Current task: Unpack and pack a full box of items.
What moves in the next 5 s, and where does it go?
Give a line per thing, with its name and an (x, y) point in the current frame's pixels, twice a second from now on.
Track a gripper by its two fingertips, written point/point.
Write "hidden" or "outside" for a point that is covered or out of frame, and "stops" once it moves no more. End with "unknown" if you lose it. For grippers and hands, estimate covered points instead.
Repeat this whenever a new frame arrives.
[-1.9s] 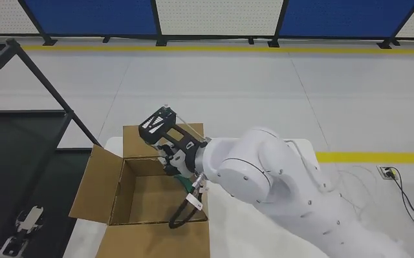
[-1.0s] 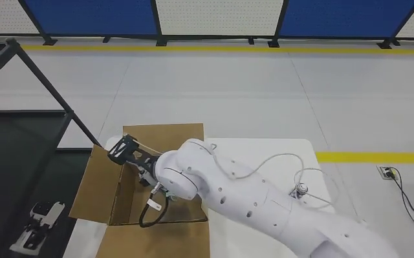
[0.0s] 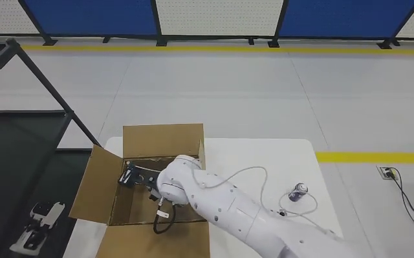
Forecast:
green-handled ratchet wrench: (168, 195) (175, 203) (178, 206) stops
robot's right gripper: (153, 188)/(154, 186) (166, 193)/(167, 191) (174, 197)/(175, 195) (172, 206)/(178, 193) (154, 190)/(162, 176) (115, 159)/(126, 142) (157, 169)/(179, 144) (228, 207)/(276, 186) (242, 220)/(289, 206) (242, 220)/(289, 206) (256, 211)/(300, 206)

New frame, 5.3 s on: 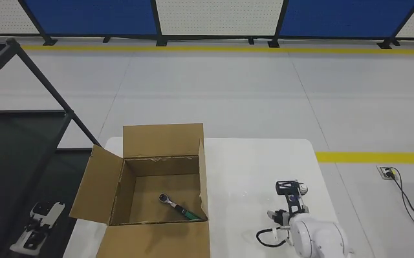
robot's right gripper: (268, 213)/(308, 213) (268, 214)/(300, 215) (277, 207)/(284, 207) (239, 186)/(247, 182) (163, 182)/(170, 175) (158, 182)/(166, 175) (139, 182)/(146, 176) (160, 184)/(167, 180) (179, 187)/(185, 185) stops

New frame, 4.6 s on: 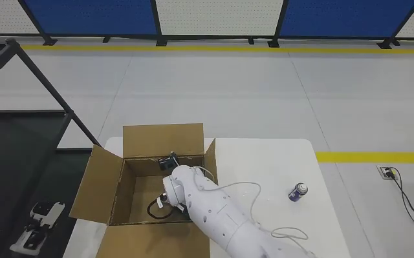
robot's left gripper: (49, 203)/(61, 205) (49, 203)/(61, 205) (49, 203)/(61, 205) (49, 203)/(61, 205) (49, 203)/(61, 205) (49, 203)/(61, 205) (47, 201)/(55, 203) (43, 199)/(52, 200) (45, 195)/(53, 196) (50, 194)/(57, 195) (52, 192)/(59, 194)
robot's right gripper: (179, 188)/(185, 186) (179, 188)/(185, 186) (179, 188)/(185, 186) (179, 188)/(185, 186) (179, 188)/(185, 186) (179, 188)/(185, 186) (164, 191)/(193, 178) (155, 189)/(189, 172) (151, 177)/(190, 153) (206, 166)/(256, 149) (276, 178)/(323, 186)

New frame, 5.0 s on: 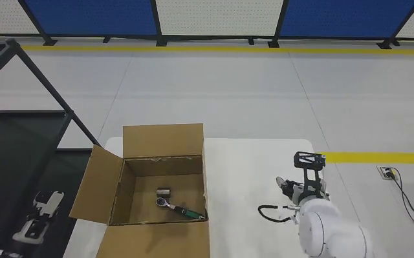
small blue spray can: (298, 192) (298, 192) (298, 192) (290, 185) (257, 161) (186, 153) (160, 166) hidden hidden hidden hidden
robot's left gripper: (52, 192)/(59, 194) (59, 189)/(68, 194) (58, 191)/(69, 195) (57, 191)/(68, 195) (55, 190)/(65, 194) (51, 192)/(57, 195) (46, 193)/(50, 196) (44, 194)/(49, 198) stops
robot's right gripper: (276, 178)/(323, 186) (285, 190)/(326, 203) (281, 186)/(317, 197) (292, 186)/(301, 189) (262, 155)/(273, 155) (178, 150)/(189, 143) (154, 168)/(163, 161) (173, 181)/(181, 175) (178, 188)/(185, 183) (171, 192)/(191, 177) (147, 180)/(181, 156)

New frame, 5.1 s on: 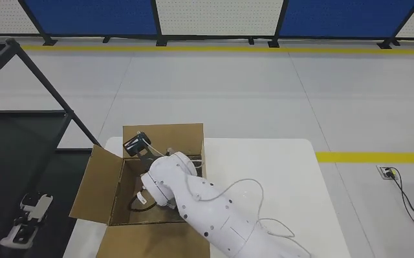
robot's left gripper: (40, 193)/(48, 198) (38, 192)/(45, 203) (43, 189)/(50, 194) (81, 188)/(90, 199) (110, 195)/(121, 210) (126, 200)/(142, 210) (125, 196)/(140, 205) (90, 186)/(89, 192) (69, 200)/(55, 212) (79, 227)/(62, 233) (79, 251)/(61, 251)
robot's right gripper: (142, 177)/(177, 152) (157, 166)/(201, 144) (162, 164)/(206, 146) (178, 180)/(213, 170) (156, 190)/(189, 179) (151, 196)/(183, 187) (150, 195)/(182, 185) (158, 169)/(186, 162) (162, 166)/(189, 159) (180, 145)/(198, 142) (187, 135)/(203, 136)

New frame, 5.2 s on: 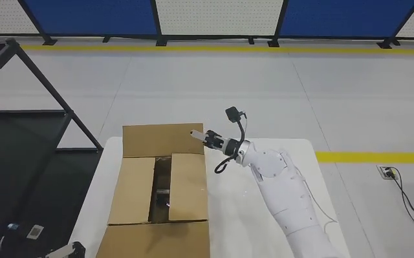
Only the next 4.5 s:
robot's left gripper: (83, 250)/(71, 248) outside outside/(82, 255) (95, 241)/(57, 229) (90, 220)/(45, 207) (92, 215)/(50, 200) (105, 207)/(68, 192) (109, 204)/(75, 189) (100, 222)/(42, 215) (126, 213)/(96, 195)
robot's right gripper: (192, 133)/(206, 137) (197, 132)/(210, 138) (191, 135)/(202, 139) (189, 138)/(195, 137) (177, 149)/(186, 147) (176, 157)/(184, 154) (180, 160)/(186, 159) (182, 158)/(187, 161) stops

